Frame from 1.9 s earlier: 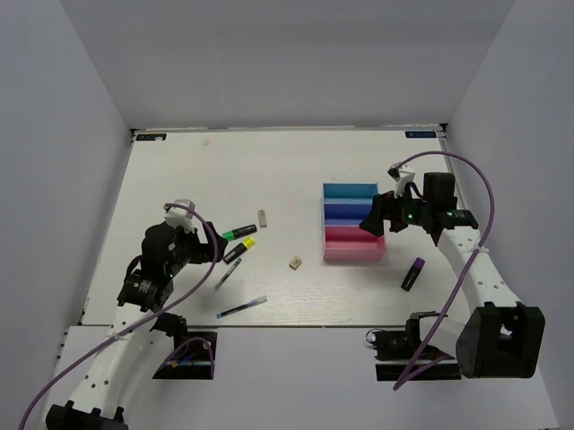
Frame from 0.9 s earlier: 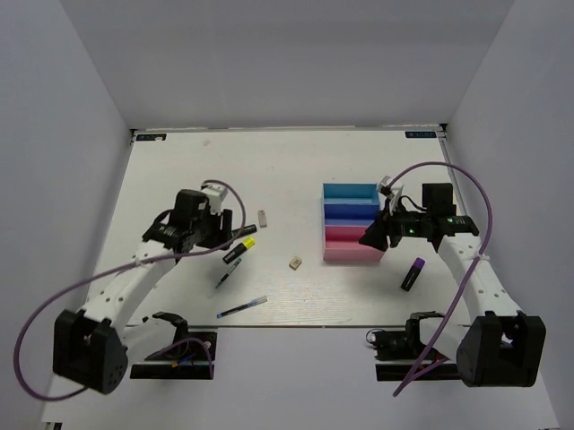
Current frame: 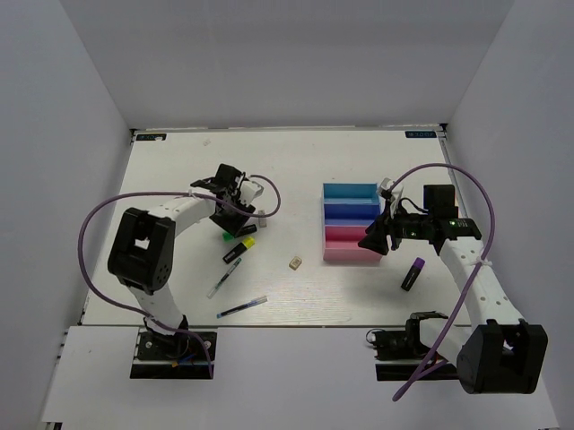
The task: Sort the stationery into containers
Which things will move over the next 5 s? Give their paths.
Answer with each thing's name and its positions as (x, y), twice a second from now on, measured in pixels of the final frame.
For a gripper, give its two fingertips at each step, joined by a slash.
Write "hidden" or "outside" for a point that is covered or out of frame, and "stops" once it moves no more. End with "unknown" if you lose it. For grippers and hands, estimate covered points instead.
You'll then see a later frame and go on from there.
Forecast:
green-capped highlighter: (239, 232) (240, 231) hidden hidden hidden hidden hidden (342, 201) stops
robot's left gripper: (227, 226)/(239, 235) (236, 230)/(242, 236) (237, 227)/(244, 233) (309, 179)/(315, 187) (335, 184)/(340, 192) (343, 180)/(348, 188) (340, 179)/(348, 191) (324, 197)/(324, 197) (228, 226)/(247, 235) (236, 239)/(250, 246) (240, 241)/(248, 245)
robot's right gripper: (358, 243)/(365, 231) (358, 244)/(365, 232) (360, 241)/(363, 236) (369, 232)/(369, 232) (379, 227)/(379, 227) (380, 225)/(380, 225) (379, 227)/(384, 222) (384, 225)/(384, 225) (374, 233)/(374, 233) stops

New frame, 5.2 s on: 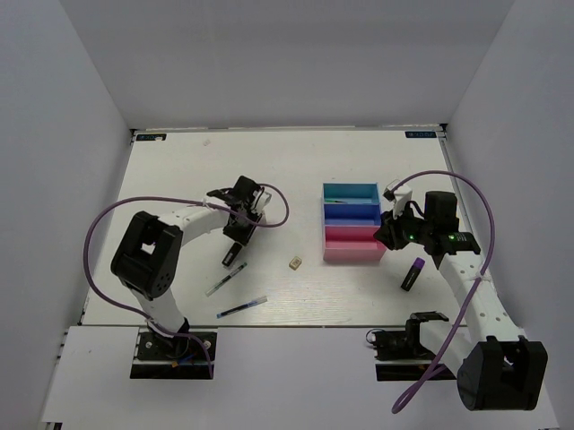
yellow-capped highlighter: (236, 251) (299, 200) (334, 185) (341, 183) (341, 188) hidden (345, 199) stops
purple-capped highlighter: (413, 274) (413, 274) (413, 274) (413, 274) (413, 274) (413, 274) (413, 274) (413, 274) (413, 274) (413, 274) (410, 252)
robot's left gripper: (239, 239)/(247, 243) (307, 183)/(315, 189) (343, 177)/(350, 183) (351, 168)/(358, 173) (347, 174)/(354, 178) (334, 181)/(347, 190) (251, 193)/(272, 199) (200, 256)/(226, 258) stops
robot's right gripper: (374, 234)/(380, 230) (379, 230)/(379, 230) (381, 226)/(381, 226) (381, 226)/(381, 226) (381, 226)/(381, 226) (381, 228)/(382, 227) (390, 229)/(398, 226) (404, 251)/(423, 250) (402, 272)/(423, 275) (407, 274)/(422, 277) (409, 265)/(417, 267)

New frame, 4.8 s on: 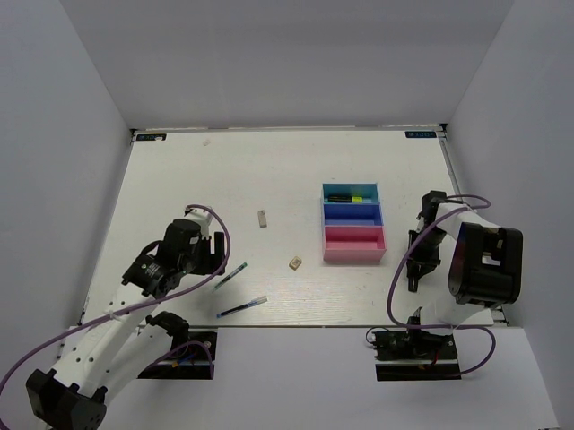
purple-capped highlighter: (413, 274) (406, 223) (369, 185) (354, 174) (347, 188) (342, 198) stops
green pen: (226, 279) (226, 279) (226, 279) (226, 279) (226, 279) (226, 279) (226, 279) (225, 277) (287, 226) (338, 200) (351, 199)
robot's left gripper: (200, 258)/(226, 260) (200, 259)/(227, 262) (201, 263)/(227, 267) (202, 264)/(228, 268) (203, 268)/(229, 273) (212, 267)/(234, 275) (223, 270)/(234, 276) (229, 271)/(231, 272) (287, 205)/(289, 206) (344, 199)/(346, 201) (358, 193)/(359, 195)
robot's right gripper: (410, 274)/(419, 276) (403, 228)/(410, 228) (370, 175)/(376, 171) (351, 178)/(354, 173) (346, 189)/(352, 180) (352, 190)/(352, 190) (359, 219)/(359, 219) (358, 228)/(365, 220) (367, 237)/(367, 237) (380, 231)/(380, 231) (381, 230)/(381, 230)

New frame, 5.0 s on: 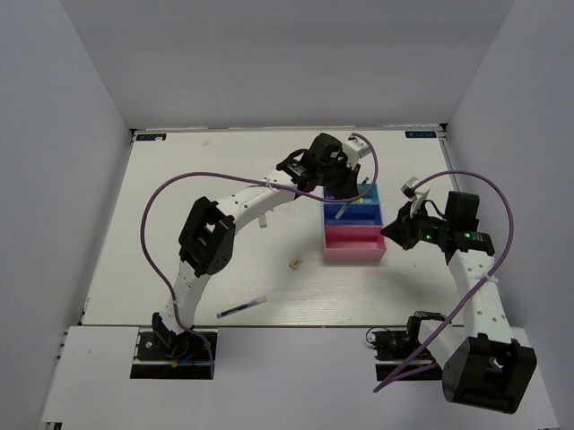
robot's left gripper: (357, 194)/(359, 195) (353, 202)/(354, 203) (340, 198)/(355, 214) (278, 216)/(278, 216) (181, 256)/(207, 254) (156, 258)/(184, 249) stops
robot's right gripper: (381, 230)/(381, 230) (375, 235)/(384, 226) (369, 240)/(370, 234) (328, 250)/(328, 249) (282, 285)/(279, 280) (268, 304)/(263, 296) (261, 303)/(256, 294) (256, 300)/(256, 299) (271, 264)/(271, 263) (318, 217)/(318, 216) (358, 208)/(358, 207)

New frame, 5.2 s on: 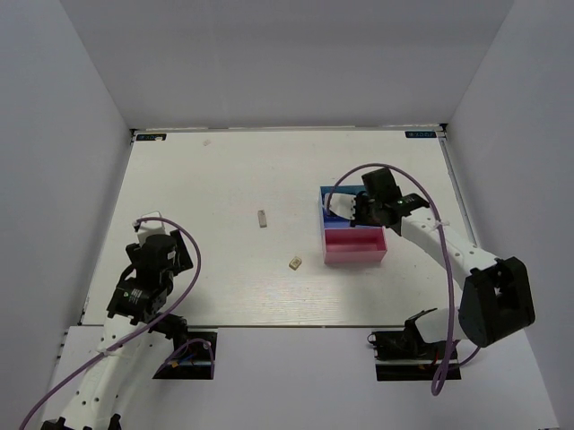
long grey-white eraser: (262, 219) (262, 219) (262, 219) (262, 219) (262, 219) (263, 219) (263, 219) hidden (335, 244) (335, 248) (335, 249)
robot's left gripper: (153, 261)/(181, 252) (155, 261)/(184, 253) (157, 261)/(185, 253) (212, 240)/(224, 239) (257, 213)/(272, 211) (259, 220)/(269, 218) (262, 221)/(268, 220) (320, 217)/(326, 219) (336, 241)/(342, 244) (336, 237)/(344, 240) (211, 232)/(236, 227)
robot's right gripper: (366, 213)/(366, 212) (371, 216)/(371, 215) (367, 224)/(367, 212) (361, 210)/(371, 196) (357, 227)/(358, 227) (363, 221)/(363, 221) (363, 221)/(368, 219) (365, 221)/(372, 218) (367, 220)/(378, 217) (368, 221)/(373, 219) (331, 270)/(329, 251)

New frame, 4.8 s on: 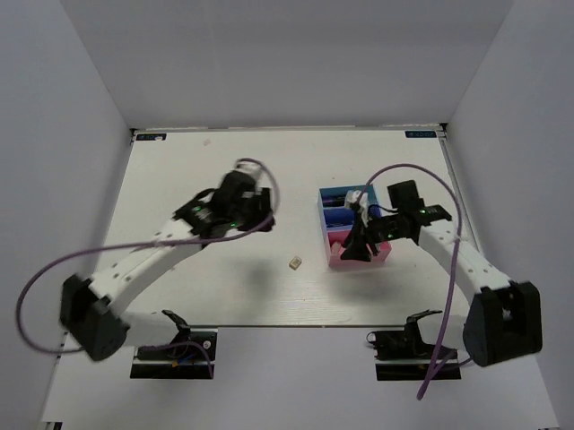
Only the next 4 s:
small tan eraser: (295, 262) (295, 262) (295, 262) (296, 266) (296, 269) hidden hidden hidden (344, 252)
robot's left gripper: (256, 222)/(275, 223) (194, 269)/(218, 260) (195, 264)/(218, 255) (194, 263)/(217, 254) (192, 263)/(215, 254) (192, 263)/(215, 254) (192, 264)/(215, 255) (192, 264)/(215, 255) (205, 259)/(205, 259)
robot's right gripper: (340, 257)/(342, 246) (308, 269)/(299, 252) (302, 263)/(293, 248) (298, 266)/(293, 260) (301, 271)/(299, 267) (310, 245)/(309, 240) (350, 234)/(350, 229) (355, 255)/(351, 231) (367, 215)/(367, 215)

